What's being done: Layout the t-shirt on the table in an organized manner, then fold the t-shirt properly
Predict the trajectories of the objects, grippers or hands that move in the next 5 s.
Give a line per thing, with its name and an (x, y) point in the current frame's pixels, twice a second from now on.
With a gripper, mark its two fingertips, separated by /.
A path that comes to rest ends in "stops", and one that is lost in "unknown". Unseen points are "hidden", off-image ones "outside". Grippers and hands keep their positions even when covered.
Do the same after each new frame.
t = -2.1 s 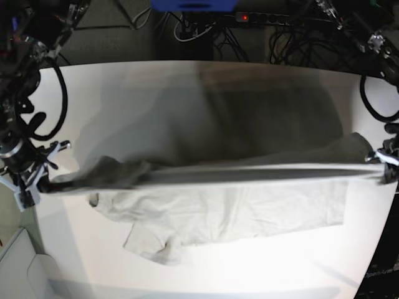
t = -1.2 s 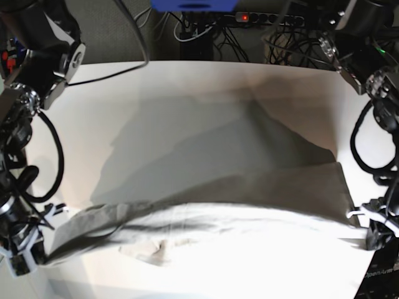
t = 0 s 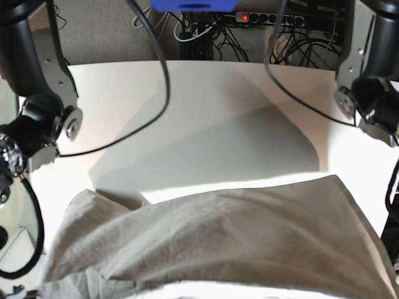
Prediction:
light grey t-shirt: (218, 255) (195, 255) (192, 242) (194, 226) (196, 213) (195, 209) (190, 192) stops
robot's left gripper: outside outside outside (373, 287)/(371, 287) (339, 267)/(338, 267) (347, 266)/(335, 268) (365, 247)/(329, 252) (345, 179)/(311, 180) (335, 166)/(304, 170) (318, 172)/(300, 173) (305, 177)/(305, 177)
robot's right gripper: outside outside outside (45, 295)/(44, 295) (66, 275)/(64, 275) (61, 275)/(58, 275) (88, 256)/(61, 263) (77, 192)/(51, 200) (76, 170)/(50, 177) (79, 153)/(54, 159) (78, 148)/(54, 152)

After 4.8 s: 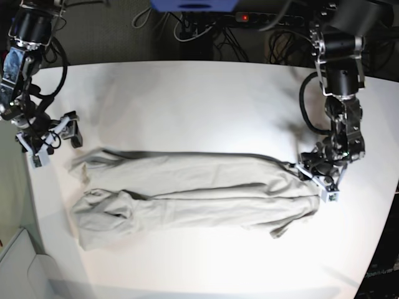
light grey t-shirt: (188, 193) (194, 191) (199, 189) (200, 189) (202, 188) (190, 181) (203, 215) (200, 259) (190, 252) (191, 221) (191, 190)
robot's left gripper: (308, 175)/(299, 176) (311, 186)/(311, 186) (330, 186)/(329, 186) (330, 182)/(329, 182) (330, 183)/(330, 183) (349, 183)/(348, 183) (366, 225)/(365, 225) outside (352, 229)/(352, 229) (339, 150)/(338, 150) (355, 134)/(334, 133)
robot's right gripper: (81, 147)/(56, 154) (86, 151)/(62, 152) (101, 161)/(78, 163) (128, 163)/(105, 167) (116, 158)/(114, 158) (68, 183)/(66, 183) (40, 254)/(38, 254) outside (40, 226)/(38, 227) (59, 159)/(58, 160) (72, 140)/(57, 147)

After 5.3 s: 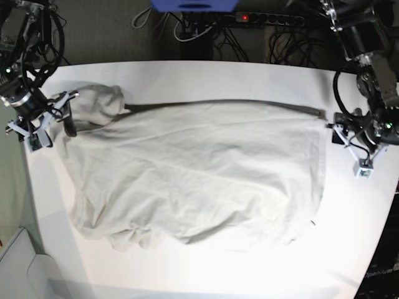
light grey t-shirt: (191, 171) (191, 171) (191, 171) (191, 171) (190, 168) (187, 163) (185, 158) (182, 154) (181, 153) (181, 153) (200, 138)
robot's left gripper: (358, 139)/(335, 135) (350, 113)/(327, 110) (344, 108)/(321, 105) (341, 106)/(318, 103) (335, 102)/(312, 99) (331, 101)/(308, 99) (332, 104)/(309, 101) (341, 107)/(307, 103) (323, 158)/(295, 158) (263, 166)/(253, 166) (304, 138)/(295, 137)
robot's right gripper: (74, 136)/(54, 145) (64, 117)/(44, 124) (72, 96)/(52, 101) (72, 101)/(57, 103) (68, 107)/(67, 108) (73, 89)/(72, 90) (75, 57)/(74, 57) (70, 51)/(60, 57) (46, 115)/(35, 117) (81, 166)/(71, 168) (102, 132)/(101, 133)

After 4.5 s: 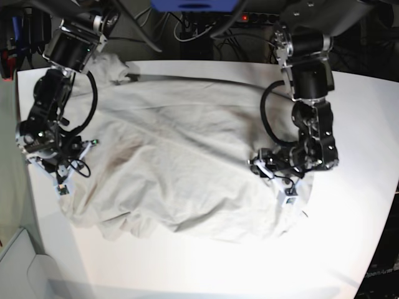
light grey t-shirt: (181, 153) (200, 138) (215, 126) (215, 125) (215, 125) (215, 125) (212, 125) stops
robot's left gripper: (263, 166)/(253, 166) (304, 138)/(295, 137) (348, 109)/(337, 108) (347, 116)/(336, 116) (336, 120)/(326, 120) (336, 117)/(326, 116) (334, 116)/(323, 115) (333, 110)/(322, 110) stops
robot's right gripper: (81, 166)/(71, 168) (102, 132)/(101, 133) (129, 97)/(128, 98) (124, 169)/(123, 170) (153, 198)/(152, 198) (164, 197)/(163, 198) (156, 203)/(155, 203) (105, 229)/(104, 229) (136, 214)/(136, 214) (143, 194)/(143, 195) (168, 197)/(167, 197)

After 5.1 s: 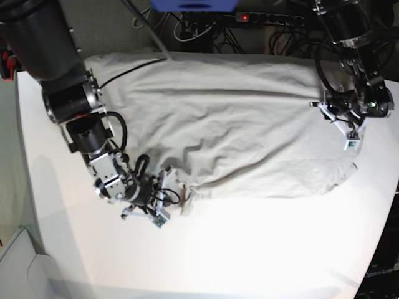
light grey t-shirt: (211, 123) (208, 125) (207, 126) (213, 125) (212, 122) (209, 121) (209, 121) (207, 123) (203, 123) stops
robot's left gripper: (333, 109)/(322, 108) (333, 108)/(322, 107) (333, 108)/(323, 108) (336, 118)/(326, 117) (341, 118)/(330, 118) (337, 151)/(326, 151) (324, 141)/(317, 141) (321, 139)/(320, 139) stops
robot's right gripper: (170, 201)/(169, 201) (139, 245)/(138, 246) (120, 203)/(120, 204) (120, 149)/(119, 150) (108, 136)/(107, 137) (100, 183)/(99, 184) (119, 185)/(119, 186) (126, 186)/(125, 187) (113, 211)/(112, 211) (116, 217)/(115, 218) (112, 179)/(111, 180)

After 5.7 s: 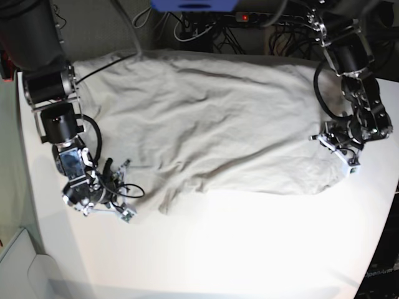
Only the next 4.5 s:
robot's left gripper: (320, 136)/(320, 136) (320, 135)/(320, 135) (320, 135)/(319, 135) (328, 126)/(327, 126) (331, 130)/(331, 130) (337, 129)/(324, 129) (372, 140)/(354, 145) (359, 160)/(359, 160) (359, 157)/(359, 157) (341, 166)/(341, 166)
robot's right gripper: (127, 183)/(127, 183) (140, 193)/(139, 193) (103, 188)/(102, 189) (104, 201)/(103, 201) (158, 162)/(158, 162) (165, 143)/(164, 143) stops

